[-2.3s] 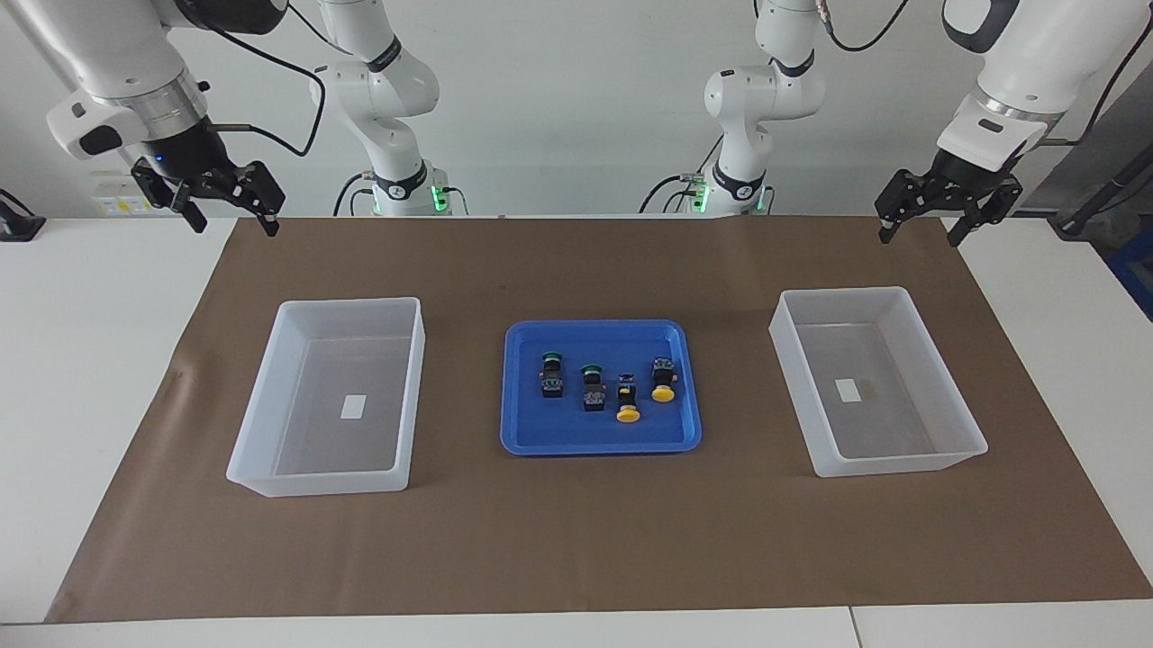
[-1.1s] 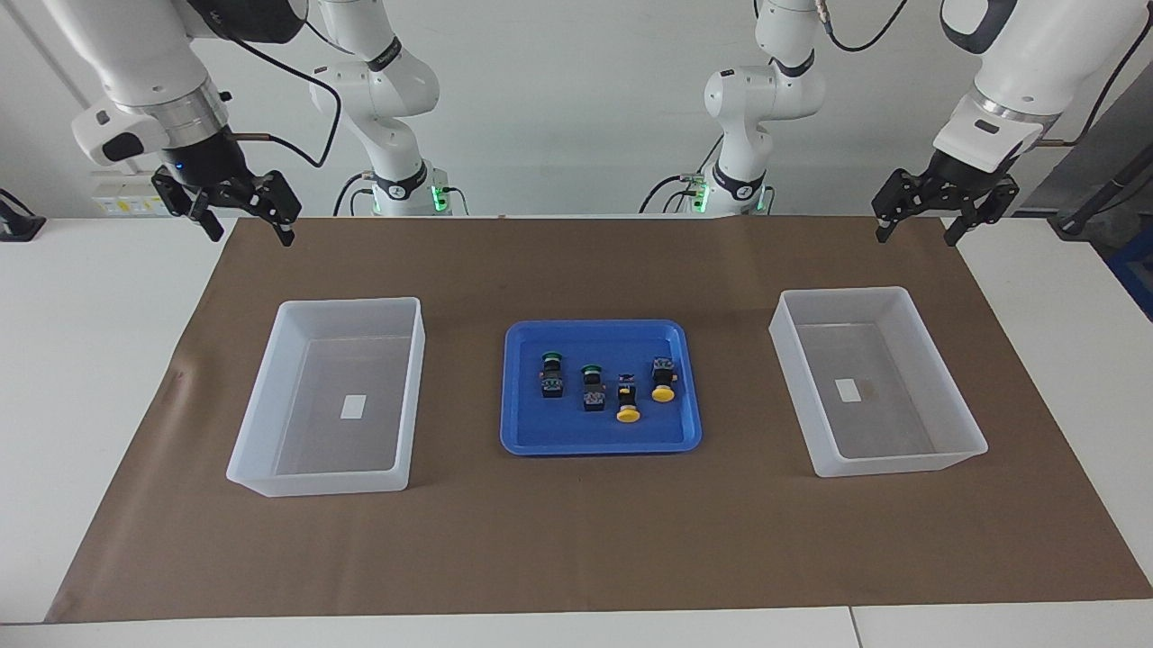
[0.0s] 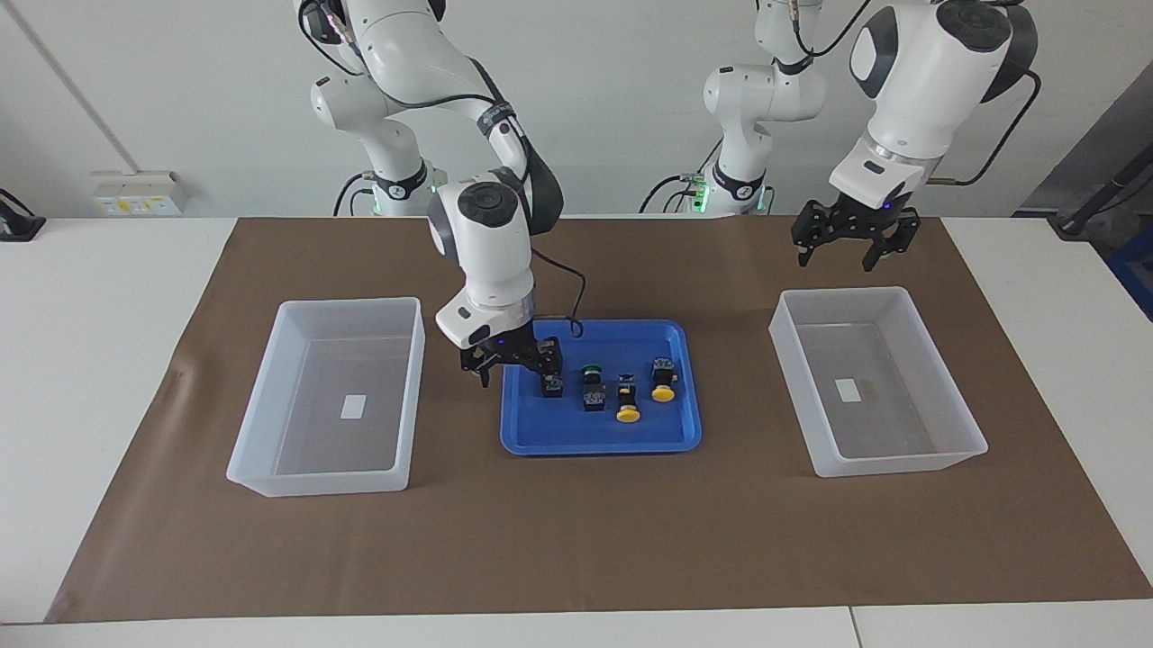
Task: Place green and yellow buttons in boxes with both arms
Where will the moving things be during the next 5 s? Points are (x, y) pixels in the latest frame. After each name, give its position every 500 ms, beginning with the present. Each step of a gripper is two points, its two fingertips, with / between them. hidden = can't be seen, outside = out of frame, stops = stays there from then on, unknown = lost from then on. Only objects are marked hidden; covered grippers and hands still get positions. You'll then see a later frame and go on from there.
green push button: (551, 374) (551, 374) (549, 374) (509, 363) (352, 375) (319, 406) (325, 418) stops
yellow push button: (663, 380) (663, 380) (663, 380) (663, 380) (663, 380) (663, 380) (659, 379) (684, 369) (798, 375) (885, 394) (889, 416)
robot's left gripper: (805, 263)/(865, 267) (729, 303)/(783, 304) (684, 341)/(732, 341) (654, 365)/(697, 364) (637, 369)/(678, 367) (639, 374)/(672, 371) (641, 373)/(662, 372) (660, 357)/(682, 355) (777, 363)/(800, 358) (882, 380)/(906, 376) (871, 403)/(895, 402)
robot's right gripper: (488, 384)/(541, 387) (521, 382)/(571, 382) (533, 386)/(560, 387) (504, 376)/(526, 378) (339, 377)/(365, 378) (301, 416)/(325, 416) (315, 425)/(340, 425) (300, 416)/(355, 416) (364, 393)/(421, 395) (502, 388)/(556, 386) (559, 388)/(608, 382)

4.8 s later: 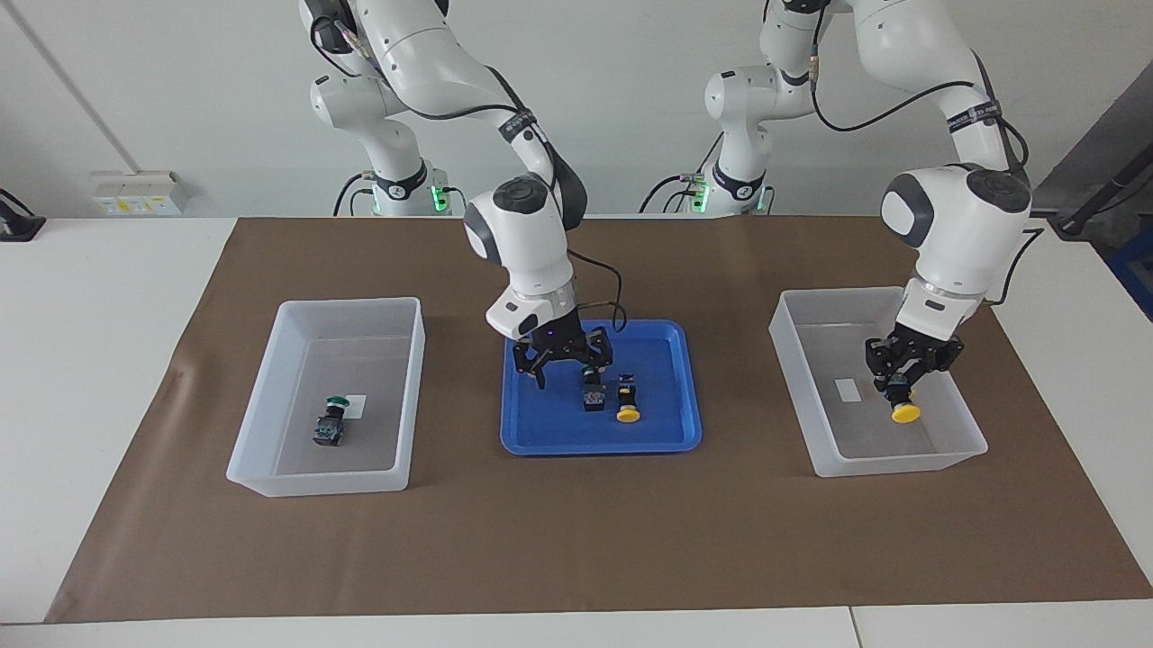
green push button: (593, 387) (593, 387) (586, 389) (568, 394) (434, 375) (333, 361) (348, 363) (362, 375) stops
yellow push button: (901, 401) (882, 428) (879, 439) stops
yellow push button: (627, 400) (627, 400) (627, 400) (627, 400) (627, 400) (627, 400) (627, 400) (627, 400) (627, 400) (652, 400) (781, 393)
robot's left gripper: (884, 388)/(909, 386) (865, 418)/(888, 417) (867, 434)/(890, 433) (865, 433)/(916, 429) (867, 380)/(922, 376) (780, 368)/(836, 369) (683, 370)/(735, 371) (611, 384)/(659, 384) (608, 394)/(634, 394) (632, 395)/(649, 394) (763, 383)/(782, 381)
robot's right gripper: (542, 387)/(593, 383) (559, 390)/(608, 384) (566, 391)/(608, 385) (561, 398)/(584, 397) (428, 371)/(454, 373) (317, 361)/(343, 356) (346, 367)/(368, 359) (347, 377)/(381, 368) (300, 371)/(359, 364) (234, 309)/(299, 311) (184, 232)/(251, 240)

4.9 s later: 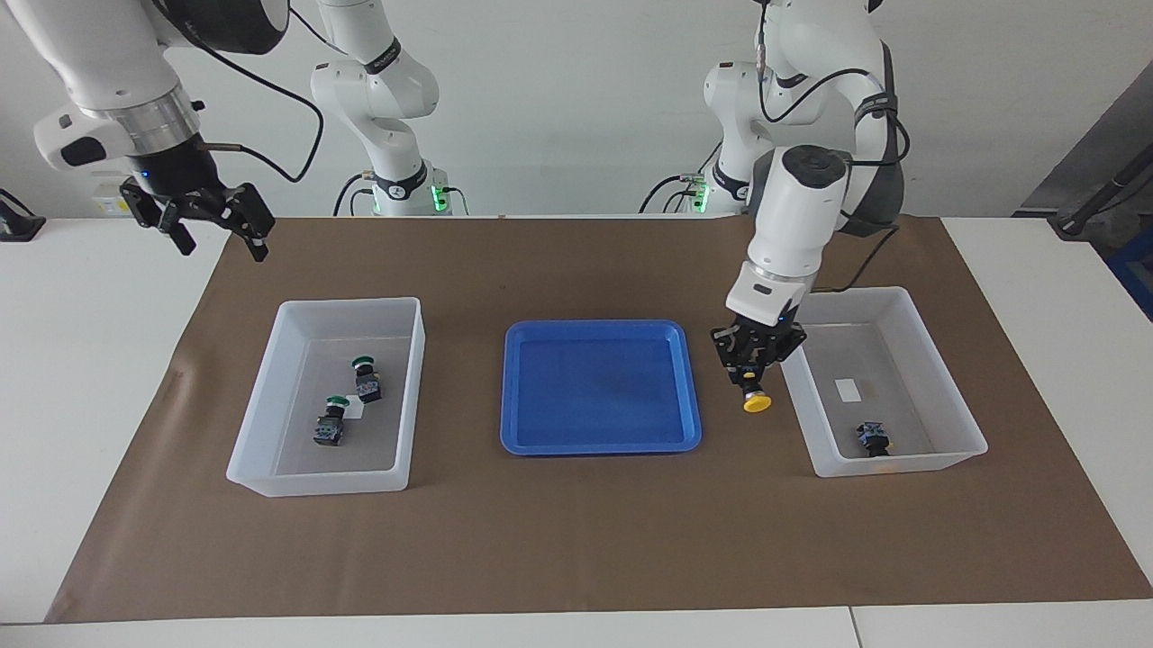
yellow push button: (874, 439) (874, 439) (874, 439) (874, 439) (874, 439) (870, 439) (858, 440) (850, 437) stops
yellow push button: (753, 389) (888, 408) (924, 420) (922, 439) (910, 441) (899, 441) (886, 441) (877, 439) stops
robot's left gripper: (736, 381)/(755, 379) (866, 398)/(885, 396) (908, 411)/(927, 408) (906, 431)/(926, 430) (897, 436)/(917, 436) (890, 439)/(909, 440) (875, 441)/(894, 442) (867, 441)/(915, 441) (885, 404)/(945, 403) (881, 382)/(939, 382) (860, 309)/(918, 306)
robot's right gripper: (191, 250)/(259, 257) (191, 224)/(258, 230) (190, 225)/(255, 231) (194, 226)/(260, 232) (196, 227)/(262, 232) (197, 227)/(263, 233) (200, 229)/(266, 234) (211, 227)/(279, 230) stops

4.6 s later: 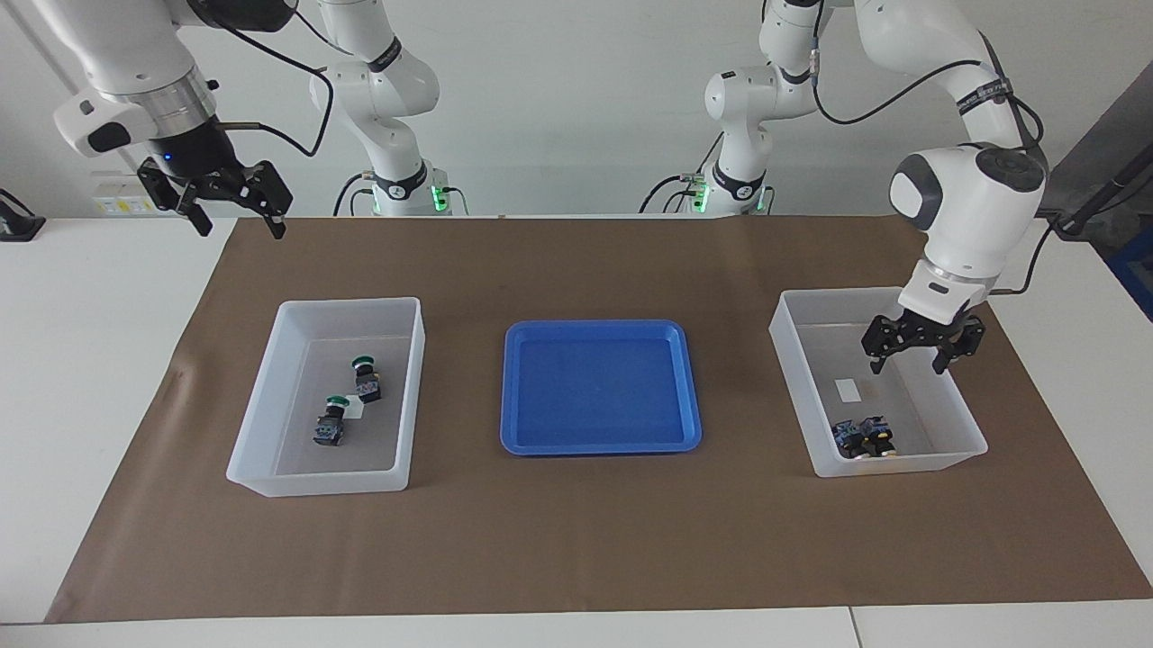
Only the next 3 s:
robot's left gripper: (880, 369)/(938, 369) (850, 296)/(908, 293) (852, 272)/(914, 272) (868, 258)/(933, 259) (867, 251)/(930, 252) (862, 235)/(924, 236) (862, 231)/(925, 233)

